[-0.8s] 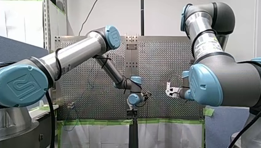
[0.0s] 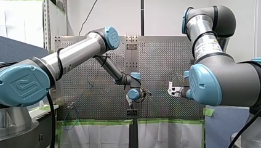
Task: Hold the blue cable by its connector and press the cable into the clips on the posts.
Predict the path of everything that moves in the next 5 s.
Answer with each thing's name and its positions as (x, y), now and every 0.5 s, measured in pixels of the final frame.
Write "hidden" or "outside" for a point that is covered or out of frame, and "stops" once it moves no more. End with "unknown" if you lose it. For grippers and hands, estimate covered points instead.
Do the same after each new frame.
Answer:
robot's left gripper: (144, 93) (142, 95) (140, 96) (142, 88) (142, 92) (145, 94) (148, 95) (149, 95) (148, 95) (148, 91) (144, 82)

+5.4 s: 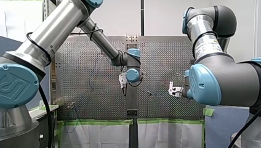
robot's left gripper: (140, 76) (137, 73) (133, 70) (129, 68) (123, 65) (120, 71) (121, 79) stops
robot's right gripper: (175, 92) (175, 92) (175, 92) (180, 93) (185, 88) (182, 75) (181, 69) stops

